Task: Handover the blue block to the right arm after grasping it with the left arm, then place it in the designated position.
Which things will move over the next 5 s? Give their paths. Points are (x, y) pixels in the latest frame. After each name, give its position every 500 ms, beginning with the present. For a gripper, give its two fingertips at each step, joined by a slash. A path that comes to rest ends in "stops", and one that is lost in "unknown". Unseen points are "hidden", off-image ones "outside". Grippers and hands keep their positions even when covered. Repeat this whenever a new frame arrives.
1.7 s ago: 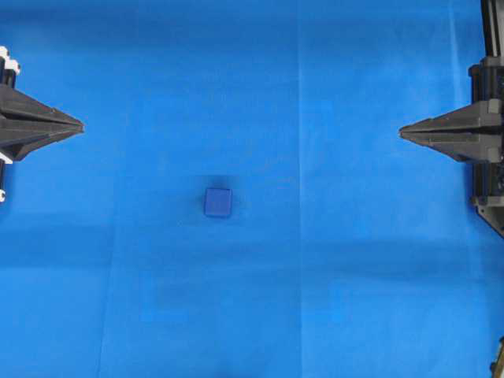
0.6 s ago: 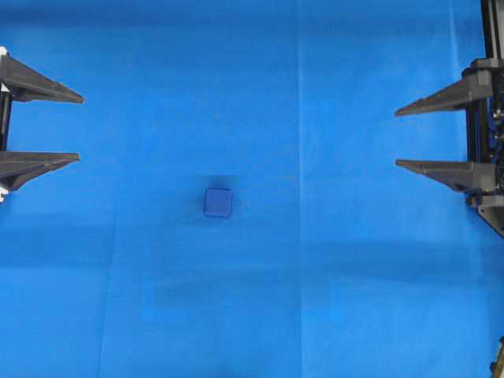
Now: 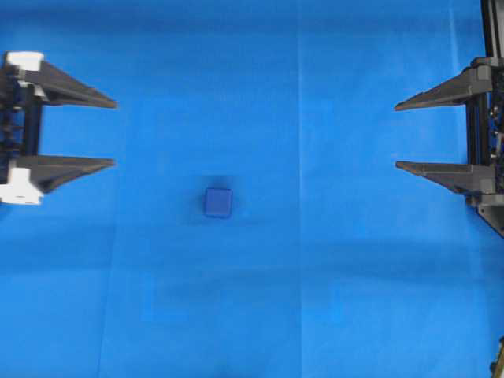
robot's left gripper: (113, 98)/(105, 168) (201, 116)/(195, 187) (221, 118)/(216, 189) (225, 133)/(221, 200) (219, 153)/(217, 218) (218, 153)/(216, 219) (218, 153)/(216, 218) (219, 153)/(217, 218) (219, 155)/(217, 219) (220, 173)/(219, 228) (223, 179)/(223, 231)

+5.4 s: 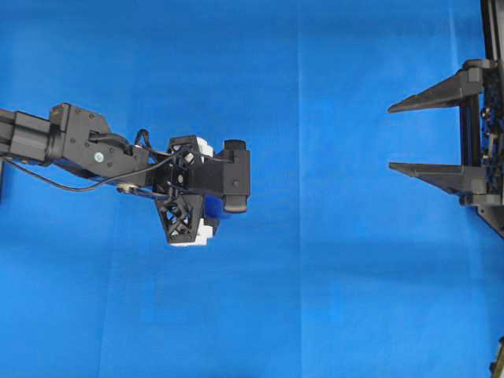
blue block: (218, 202) (218, 202) (218, 202) (215, 197) (208, 190) (201, 184) (200, 183) (204, 182) (210, 180) (215, 176) (216, 161)
robot's left gripper: (221, 184)/(221, 234) (223, 196)/(223, 223) (221, 196)/(221, 224) (220, 189)/(220, 220) (217, 179)/(216, 216) (206, 173)/(204, 211) (206, 173)/(204, 211) (206, 172)/(204, 210) (207, 172)/(205, 210) (224, 167)/(221, 206) (225, 144)/(220, 186)

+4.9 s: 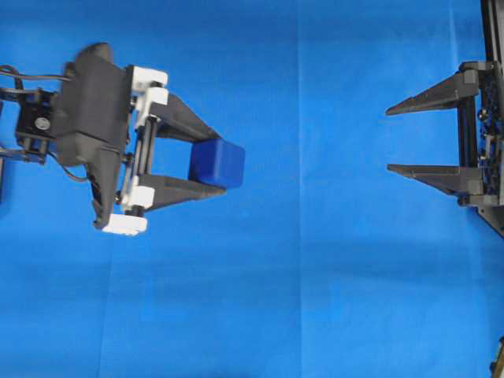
blue block: (217, 163) (213, 153) (212, 150) (212, 150) (212, 146) (211, 145) stops
robot's left gripper: (228, 149)/(223, 191) (224, 139)/(219, 181) (222, 137)/(218, 179) (222, 136)/(218, 178) (222, 133)/(219, 174) stops
robot's right gripper: (395, 173)/(390, 104) (395, 173)/(390, 104) (404, 166)/(405, 87) (407, 180)/(422, 119) (401, 197)/(416, 155) (397, 193)/(411, 152) (395, 194)/(408, 153) (392, 195)/(403, 155) (389, 195)/(400, 155) (333, 190)/(330, 152) (250, 183)/(233, 149)

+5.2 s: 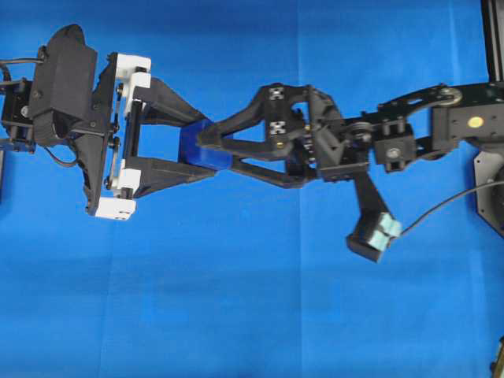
blue block: (206, 145) (205, 143) (205, 143) (205, 142) (203, 139) (266, 131) (298, 128) (299, 141) (302, 149) (304, 143) (305, 141)
robot's left gripper: (216, 131)/(213, 173) (215, 131)/(212, 173) (215, 129)/(212, 171) (214, 133)/(210, 174) (215, 120)/(210, 193) stops
robot's right gripper: (223, 179)/(202, 145) (205, 176)/(181, 141) (200, 164)/(186, 144) (200, 163)/(186, 143) (199, 161)/(185, 140) (264, 157)/(256, 135) (291, 152)/(287, 127) (292, 169)/(287, 132) (293, 171)/(288, 128) (294, 168)/(292, 126) (294, 167)/(292, 125)

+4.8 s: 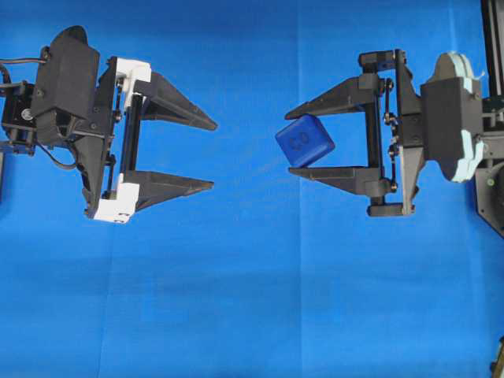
blue block: (305, 141) (305, 141) (305, 141) (305, 142) (309, 149) (317, 161) (313, 165) (287, 184) (260, 202) hidden hidden
robot's right gripper: (294, 167)/(292, 125) (294, 166)/(292, 124) (294, 167)/(292, 125) (294, 167)/(292, 125) (295, 176)/(295, 136) (303, 184)/(305, 147) (303, 185)/(305, 147) (273, 206)/(275, 172) (230, 226)/(231, 196) (210, 231)/(213, 204) (210, 232)/(212, 205)

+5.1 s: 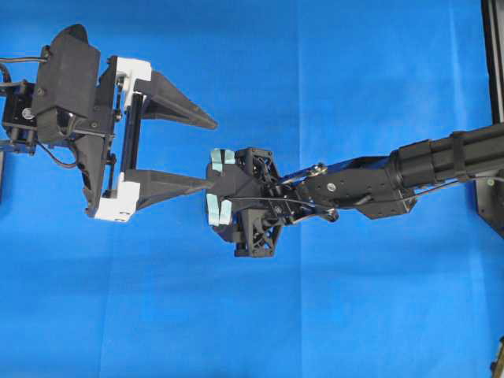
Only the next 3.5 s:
robot's right gripper: (209, 232)/(212, 205) (208, 242)/(213, 195) (211, 239)/(216, 195) (233, 215)/(239, 165) (281, 176)/(291, 119) (303, 168)/(311, 110) (302, 178)/(302, 114) unknown

